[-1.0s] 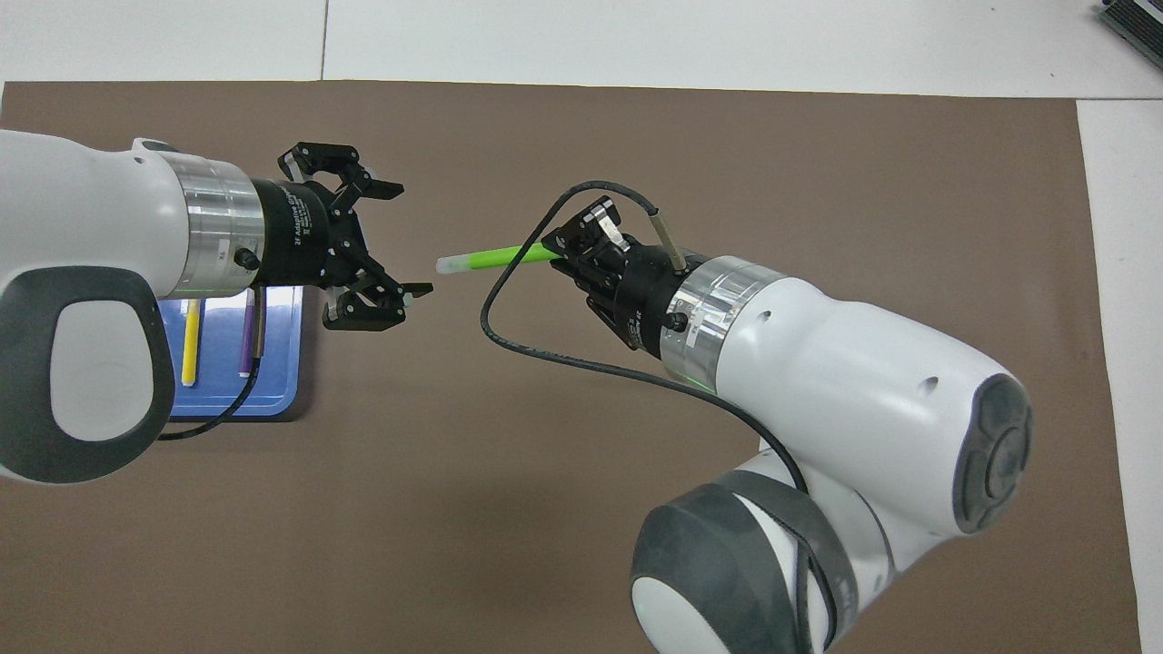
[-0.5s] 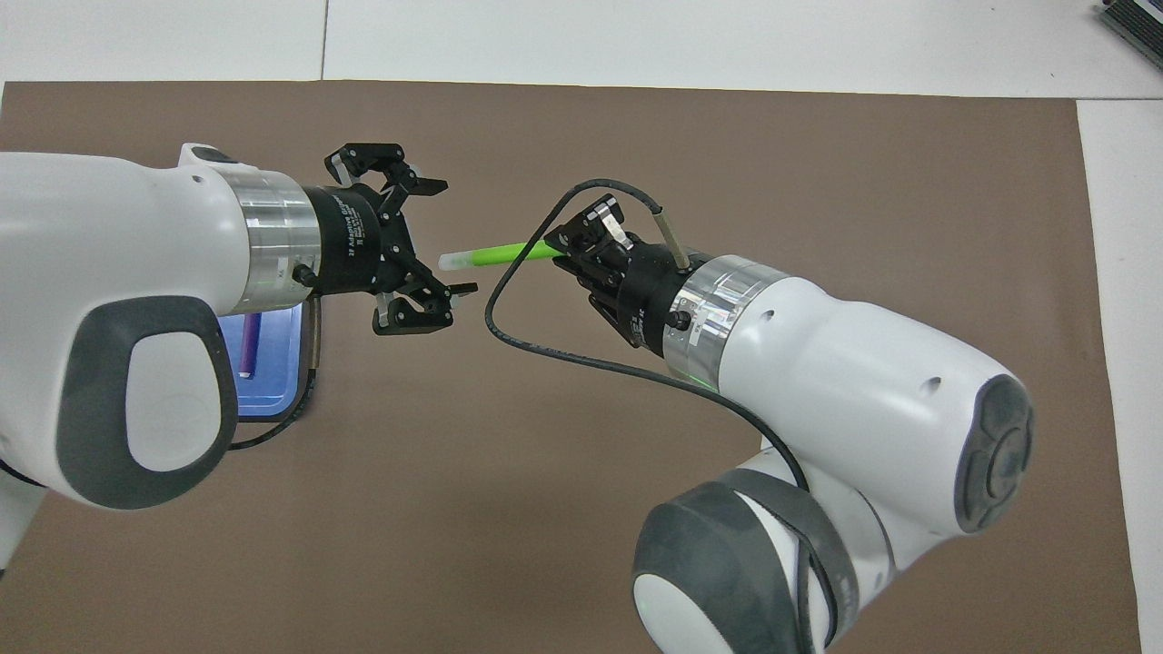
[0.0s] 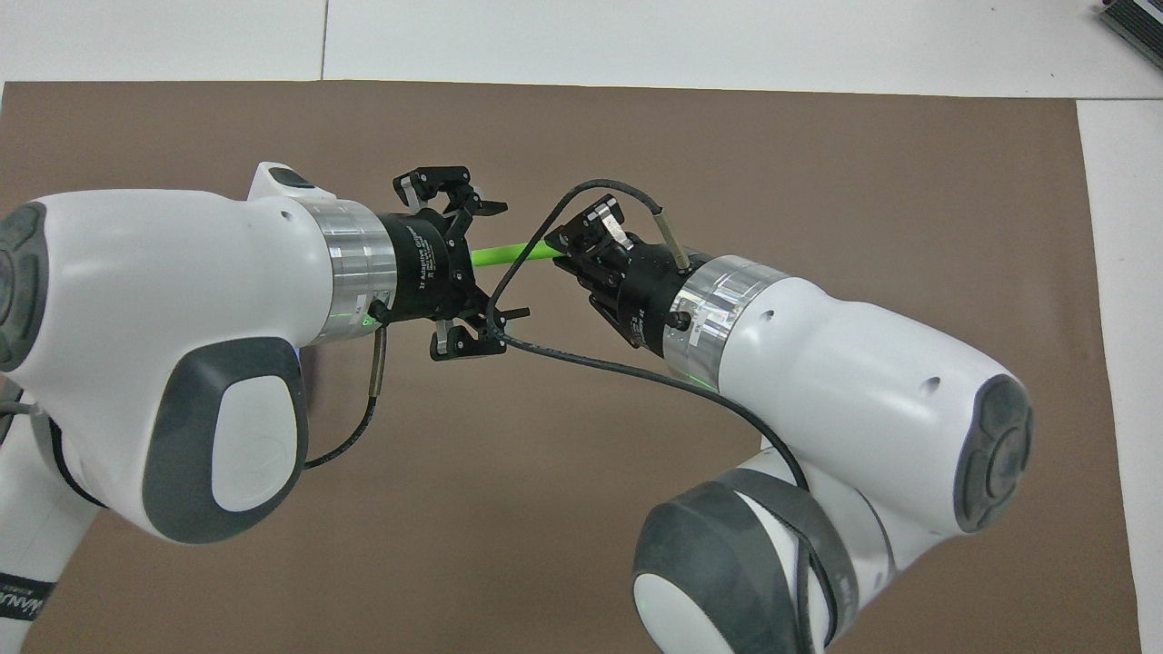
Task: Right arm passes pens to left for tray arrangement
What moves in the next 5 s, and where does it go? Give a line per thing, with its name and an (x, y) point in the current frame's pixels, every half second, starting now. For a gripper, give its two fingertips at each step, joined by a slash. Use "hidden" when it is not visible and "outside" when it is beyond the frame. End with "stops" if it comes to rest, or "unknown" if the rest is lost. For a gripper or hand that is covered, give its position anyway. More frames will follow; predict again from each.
green pen: (511, 254) (511, 254) (511, 256) (511, 263) (505, 266) (475, 279) (431, 299) (287, 346) (162, 381) (105, 384) (103, 367)
robot's left gripper: (497, 210)/(518, 306) (511, 225)/(530, 311) (517, 240)/(528, 295) (513, 251)/(516, 269) (513, 252)/(516, 269) (503, 249)/(506, 266) (441, 286)/(436, 302) (296, 344)/(285, 353) (174, 380)/(159, 383) (105, 389)/(91, 388) (114, 369)/(101, 368)
robot's right gripper: (562, 252)/(555, 237) (562, 252)/(555, 237) (562, 253)/(556, 237) (561, 259)/(554, 244) (561, 259)/(554, 244) (596, 270)/(567, 200) (725, 296)/(661, 255) (796, 307)/(722, 283) (886, 314)/(800, 311) (946, 326)/(854, 325) (999, 338)/(902, 341)

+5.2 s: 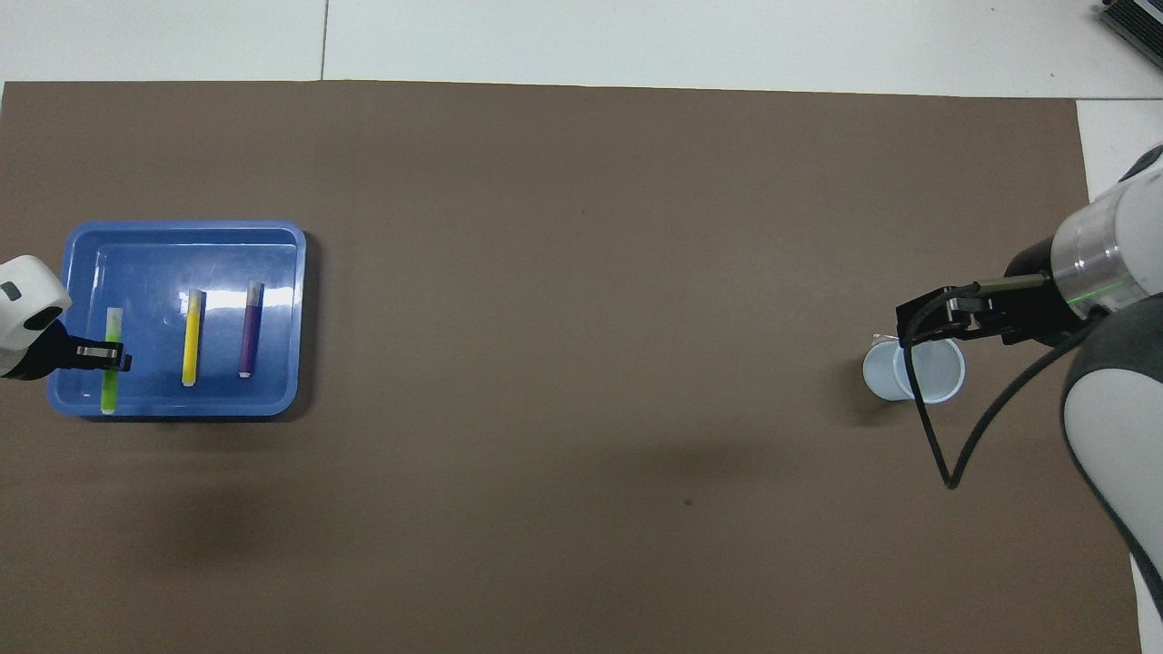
green pen: (111, 360) (128, 350) (141, 340) stops
robot's left gripper: (119, 361)/(107, 361) (136, 349)/(125, 349) (148, 338)/(136, 337) (171, 334)/(114, 334) (152, 318)/(85, 319) (134, 301)/(56, 312) (125, 286)/(31, 302) (92, 318)/outside (47, 338)/outside (63, 327)/outside (108, 336)/(1, 357)

